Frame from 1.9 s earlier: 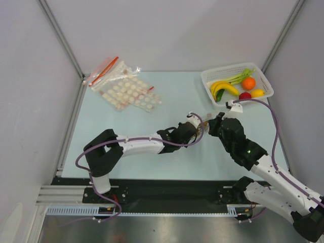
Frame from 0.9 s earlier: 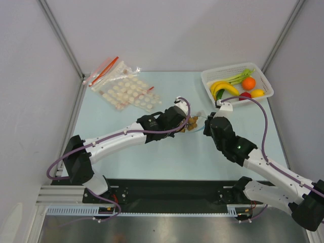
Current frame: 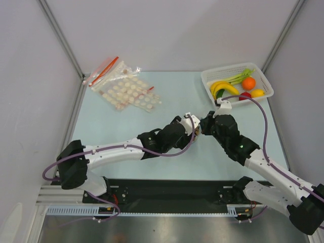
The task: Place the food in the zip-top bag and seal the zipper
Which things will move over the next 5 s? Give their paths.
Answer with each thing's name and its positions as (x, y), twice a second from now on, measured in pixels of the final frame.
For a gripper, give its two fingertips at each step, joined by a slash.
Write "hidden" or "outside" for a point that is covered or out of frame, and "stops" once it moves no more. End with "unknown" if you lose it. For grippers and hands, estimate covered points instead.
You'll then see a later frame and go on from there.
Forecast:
clear zip-top bag with blue zipper: (194, 132) (190, 133) (178, 131) (172, 128) (172, 125) (171, 124) (170, 123) (169, 123) (169, 123) (169, 123) (172, 129)
red pomegranate: (245, 97) (245, 97) (245, 97) hidden hidden hidden (220, 109) (220, 109) (220, 108) (220, 108) (203, 114)
bunch of small brown fruit: (195, 133) (189, 136) (177, 134) (171, 131) (171, 129) (170, 128) (169, 127) (168, 127) (168, 127) (168, 127) (172, 131)
white plastic basket: (237, 85) (237, 85) (237, 85) (237, 85) (237, 85) (233, 87) (221, 93) (216, 96) stops
robot's left gripper: (179, 128)/(188, 137) (184, 128)/(184, 128) (175, 127)/(175, 127) (166, 123)/(166, 123) (164, 122)/(164, 122) (163, 121)/(163, 121) (162, 119)/(162, 119) (161, 119)/(161, 119) (161, 119)/(161, 119) (161, 119)/(161, 119) (164, 123)/(164, 123)
robot's right gripper: (201, 120)/(201, 120) (198, 122)/(198, 122) (195, 121)/(203, 121) (211, 110)/(222, 112) (229, 91)/(237, 96) (232, 96)/(232, 96) (194, 106)/(194, 106) (208, 98)/(219, 100) (214, 103)/(227, 105) (216, 108)/(227, 110) (200, 100)/(213, 101)

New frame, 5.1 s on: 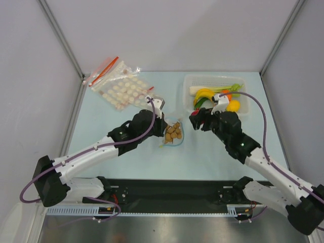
clear zip-top bag with blue zipper: (173, 130) (173, 135) (178, 139) (179, 137) (180, 137) (186, 139) (194, 139) (194, 138) (192, 139) (188, 141) (186, 140)
red pomegranate: (197, 115) (179, 131) (182, 124) (185, 122) (186, 124) (192, 124) (199, 127) (200, 127) (197, 128) stops
bunch of small brown fruit: (173, 132) (172, 137) (176, 143) (177, 143) (178, 142) (186, 143) (193, 143) (193, 142) (191, 144) (190, 147) (187, 144)
robot's left gripper: (166, 124)/(166, 124) (169, 125)/(169, 125) (176, 131)/(176, 131) (178, 130)/(178, 130) (178, 130)/(178, 130) (187, 131)/(187, 131) (195, 133)/(195, 133) (193, 131)/(193, 131) (192, 132)/(192, 132) (192, 133)/(192, 133) (191, 130)/(191, 130)
robot's right gripper: (191, 116)/(203, 114) (169, 137)/(179, 127) (178, 123)/(190, 117) (179, 124)/(190, 118) (176, 127)/(186, 122) (188, 124)/(199, 121) (196, 126)/(208, 124) (194, 127)/(205, 125) (192, 129)/(201, 127) (189, 128)/(198, 127) (187, 130)/(195, 128)

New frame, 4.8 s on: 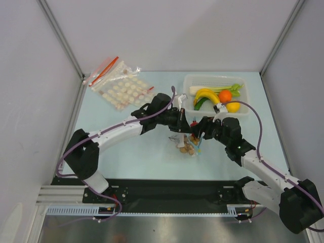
clear zip-top bag with blue zipper: (187, 141) (185, 138) (191, 134) (192, 134) (196, 138) (195, 139) (193, 137) (192, 137) (188, 138) (183, 137) (180, 135)
red pomegranate: (195, 128) (196, 128) (199, 128) (200, 128) (208, 128) hidden (202, 127) (200, 128) (197, 134) (191, 133) (188, 130)
bunch of small brown fruit: (189, 145) (183, 141) (186, 137) (186, 137) (192, 140) (192, 143) (191, 143) (187, 143) (184, 141) (179, 141) (176, 139)
robot's left gripper: (192, 132)/(192, 132) (193, 129)/(193, 129) (191, 123)/(191, 123) (195, 125)/(195, 125) (198, 133)/(198, 133) (201, 140)/(201, 140) (197, 129)/(197, 129) (194, 129)/(194, 129) (191, 129)/(191, 129) (184, 128)/(184, 128) (181, 126)/(181, 126)
robot's right gripper: (189, 128)/(198, 127) (187, 129)/(195, 127) (194, 129)/(202, 124) (193, 128)/(202, 124) (200, 126)/(209, 124) (198, 125)/(207, 123) (196, 125)/(207, 124) (193, 127)/(208, 125) (198, 126)/(209, 125) (200, 128)/(206, 127) (196, 131)/(199, 131)

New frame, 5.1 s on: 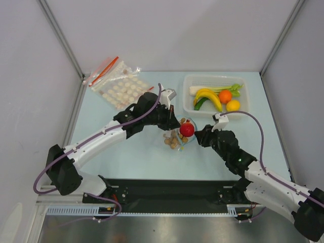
clear zip-top bag with blue zipper: (180, 135) (179, 133) (186, 131) (186, 137) (194, 138) (184, 136) (187, 135) (191, 138) stops
red pomegranate: (187, 130) (186, 127) (188, 125) (190, 127) (196, 127) (186, 127) (188, 129) (193, 129) (194, 130) hidden (191, 132)
bunch of small brown fruit: (175, 139) (175, 137) (184, 138) (182, 144) (190, 147) (180, 143) (184, 143) (189, 146) (189, 147) (189, 146) (187, 144)
robot's left gripper: (180, 125)/(180, 125) (179, 123)/(179, 123) (182, 130)/(182, 130) (186, 137)/(186, 137) (184, 134)/(184, 134) (185, 133)/(185, 133) (183, 132)/(184, 132) (189, 135)/(189, 135) (188, 134)/(188, 134) (186, 132)/(186, 132) (183, 129)/(184, 129)
robot's right gripper: (195, 132)/(199, 131) (194, 132)/(194, 132) (197, 128)/(197, 128) (187, 135)/(187, 135) (188, 130)/(188, 130) (189, 132)/(189, 132) (189, 130)/(189, 130) (188, 131)/(188, 131) (188, 131)/(188, 131) (185, 131)/(192, 130) (184, 133)/(195, 131)

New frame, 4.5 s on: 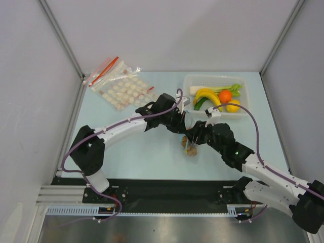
clear zip-top bag with blue zipper: (190, 137) (189, 139) (188, 139) (186, 142) (185, 142) (184, 141) (184, 142) (182, 143) (183, 141) stops
red pomegranate: hidden (191, 132) (191, 132) (192, 134) (191, 134) (189, 134) (189, 134) (188, 134) (184, 132) stops
bunch of small brown fruit: (189, 146) (187, 144) (186, 143) (185, 145) (184, 145) (183, 145) (183, 145) (179, 145) hidden (178, 144) (178, 144)
robot's left gripper: (186, 132)/(186, 132) (183, 129)/(184, 129) (181, 127)/(182, 128) (180, 126)/(180, 126) (170, 124)/(174, 125) (161, 123)/(174, 125) (165, 127)/(178, 129) (171, 131)/(175, 131) (172, 132)/(173, 132) (171, 132)/(172, 132) (165, 128)/(175, 129)
robot's right gripper: (185, 131)/(192, 130) (184, 133)/(195, 131) (197, 118)/(210, 119) (188, 115)/(200, 117) (189, 119)/(200, 120) (188, 119)/(199, 120) (187, 120)/(199, 121) (180, 127)/(191, 124) (166, 148)/(172, 140) (167, 157)/(170, 148) (168, 151)/(168, 151)

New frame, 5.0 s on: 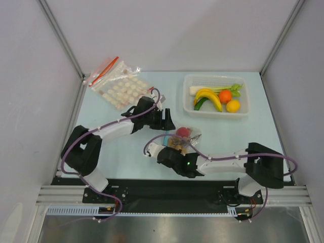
clear zip-top bag with blue zipper: (183, 140) (182, 134) (183, 136) (181, 146) (180, 153) (181, 156) (179, 155) (177, 151) (192, 144) (210, 138) (206, 135)
red pomegranate: (183, 133) hidden hidden hidden hidden hidden hidden (172, 152) (188, 149) (204, 144) (200, 140)
bunch of small brown fruit: (178, 144) (180, 138) (182, 141) (180, 148) (179, 155) (179, 157) (182, 155) (186, 151) (199, 142) (214, 136) (210, 133)
robot's left gripper: (164, 127)/(175, 128) (157, 115)/(169, 118) (165, 114)/(175, 125) (172, 122)/(176, 137) (182, 133)/(183, 146) (186, 142)/(186, 149) (186, 147)/(186, 147) (188, 142)/(188, 143) (189, 137)/(189, 137) (189, 136)/(189, 136) (186, 130)/(186, 130)
robot's right gripper: (169, 150)/(169, 150) (183, 135)/(183, 135) (183, 137)/(183, 137) (183, 142)/(183, 142) (181, 150)/(181, 150) (182, 150)/(182, 150) (183, 148)/(183, 148) (192, 141)/(192, 141) (210, 128)/(210, 128) (233, 124)/(233, 124) (232, 124)/(232, 124)

